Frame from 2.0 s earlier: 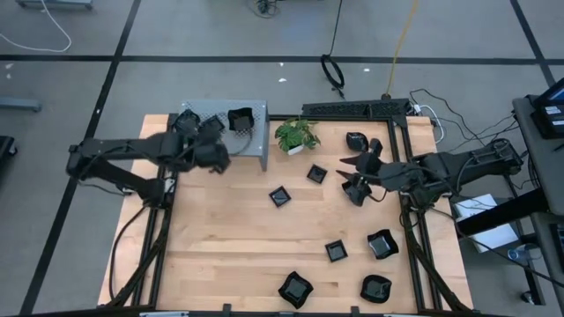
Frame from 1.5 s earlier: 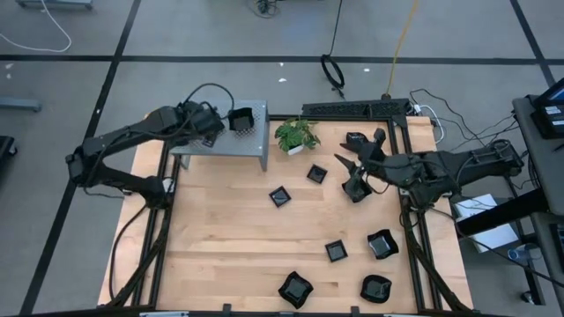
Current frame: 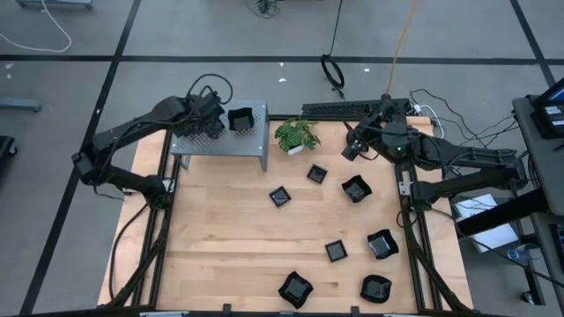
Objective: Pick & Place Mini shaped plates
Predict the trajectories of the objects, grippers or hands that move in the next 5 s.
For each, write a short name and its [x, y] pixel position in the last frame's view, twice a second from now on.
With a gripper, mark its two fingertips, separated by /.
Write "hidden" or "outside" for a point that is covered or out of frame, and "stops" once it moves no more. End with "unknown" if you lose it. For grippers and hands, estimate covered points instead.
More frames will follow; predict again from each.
black wavy-edged plate: [357, 188] [357, 188] [357, 188] [357, 188] [357, 188] [357, 188] [357, 188] [333, 184] [309, 192] [289, 209] [283, 213]
robot's left gripper: [195, 123]/[196, 123] [191, 122]/[198, 125] [204, 114]/[214, 118] [215, 114]/[224, 120] [221, 122]/[229, 129] [224, 126]/[231, 133] [224, 126]/[231, 133] [224, 126]/[231, 135] [231, 142]/[238, 150] [236, 163]/[242, 171] [238, 178]/[241, 189]
robot's right gripper: [345, 117]/[352, 109] [345, 117]/[352, 109] [345, 120]/[352, 113] [345, 173]/[350, 168] [346, 186]/[354, 181] [340, 190]/[348, 185] [343, 189]/[347, 186] [318, 197]/[318, 197] [296, 206]/[296, 206] [283, 224]/[283, 223] [286, 223]/[286, 214]

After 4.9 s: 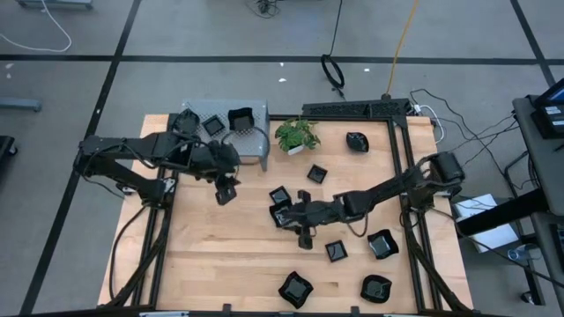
black wavy-edged plate: [283, 213] [283, 213] [283, 213] [283, 213] [285, 210] [267, 173] [249, 136] [238, 113] [239, 116] stops
small black square plate: [279, 196] [279, 196] [279, 196] [279, 195] [274, 185] stops
robot's left gripper: [237, 173]/[240, 184] [258, 199]/[254, 211] [278, 215]/[271, 224] [279, 210]/[274, 216] [278, 217]/[278, 217] [267, 152]/[267, 152] [245, 126]/[245, 126] [241, 126]/[241, 127] [237, 118]/[239, 125] [245, 127]/[247, 138] [265, 159]/[264, 170]
robot's right gripper: [282, 226]/[282, 217] [316, 197]/[318, 189] [342, 179]/[345, 172] [342, 183]/[345, 175] [342, 186]/[345, 178] [360, 164]/[364, 157] [372, 151]/[377, 145] [363, 153]/[369, 147] [372, 143]/[378, 140] [372, 144]/[377, 142] [366, 154]/[373, 150]

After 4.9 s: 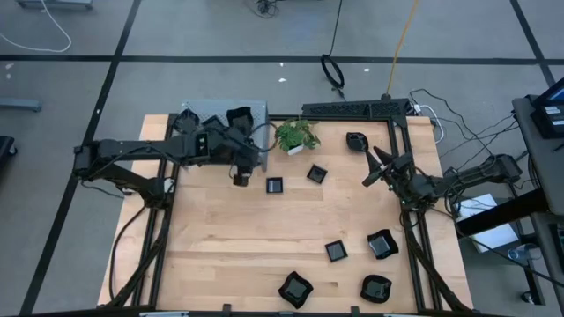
small black square plate: [274, 185] [274, 185] [274, 185] [274, 185] [278, 186] [282, 177] [241, 123] [211, 110] [208, 120] [211, 124] [212, 125]
robot's left gripper: [264, 151]/[263, 162] [268, 184]/[265, 194] [277, 187]/[277, 196] [275, 188]/[274, 197] [275, 196]/[275, 197] [286, 189]/[286, 190] [243, 117]/[243, 117] [218, 119]/[219, 119] [216, 123]/[217, 123] [213, 125]/[214, 126] [214, 120]/[219, 126]

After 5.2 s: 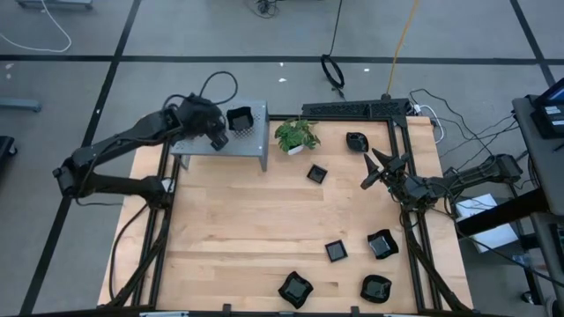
robot's left gripper: [219, 118]/[224, 124] [204, 103]/[211, 109] [205, 109]/[211, 115] [213, 113]/[218, 119] [208, 109]/[213, 115] [210, 113]/[214, 118] [210, 116]/[210, 117] [215, 119]/[215, 119] [218, 115]/[218, 115] [217, 119]/[217, 119] [236, 125]/[240, 130]

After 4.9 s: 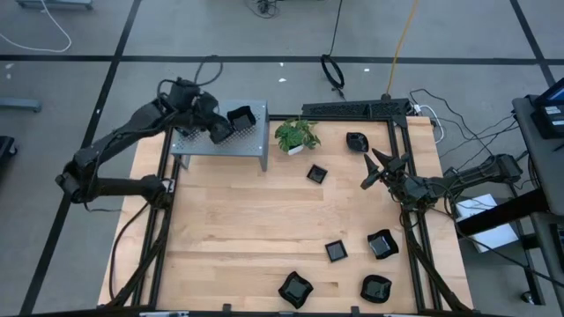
small black square plate: [317, 173] [317, 173] [317, 173] [317, 173] [317, 173] [317, 173] [316, 173] [315, 173] [297, 186] [274, 204] [261, 212]
robot's left gripper: [229, 122]/[233, 126] [257, 132]/[259, 141] [265, 132]/[268, 141] [275, 142]/[279, 152] [275, 138]/[279, 147] [269, 132]/[272, 142] [258, 124]/[262, 136] [253, 122]/[257, 134] [254, 123]/[257, 136] [257, 132]/[259, 142] [265, 163]/[266, 174]
robot's right gripper: [365, 155]/[372, 151] [365, 155]/[372, 151] [372, 148]/[376, 146] [366, 147]/[371, 144] [336, 160]/[343, 150] [315, 180]/[319, 171] [308, 183]/[312, 174] [310, 176]/[311, 175] [294, 182]/[294, 181] [268, 207]/[268, 207] [261, 214]/[261, 214]

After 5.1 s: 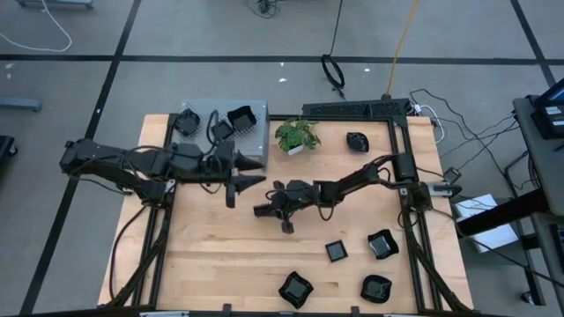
small black square plate: [262, 210] [261, 205] [261, 205] [261, 205] [261, 205] [264, 205] [265, 205] [273, 193] [265, 141] [232, 116] [219, 116]
robot's left gripper: [266, 167]/[266, 178] [257, 185]/[258, 195] [239, 189]/[247, 195] [239, 205]/[249, 207] [250, 209]/[260, 211] [249, 203]/[258, 203] [251, 205]/[255, 205] [271, 195]/[271, 195] [260, 127]/[260, 127] [225, 113]/[226, 113] [210, 113]/[210, 113]
robot's right gripper: [261, 213]/[261, 211] [271, 206]/[270, 198] [312, 147]/[316, 139] [361, 139]/[365, 132] [358, 155]/[361, 148] [354, 162]/[357, 156] stops

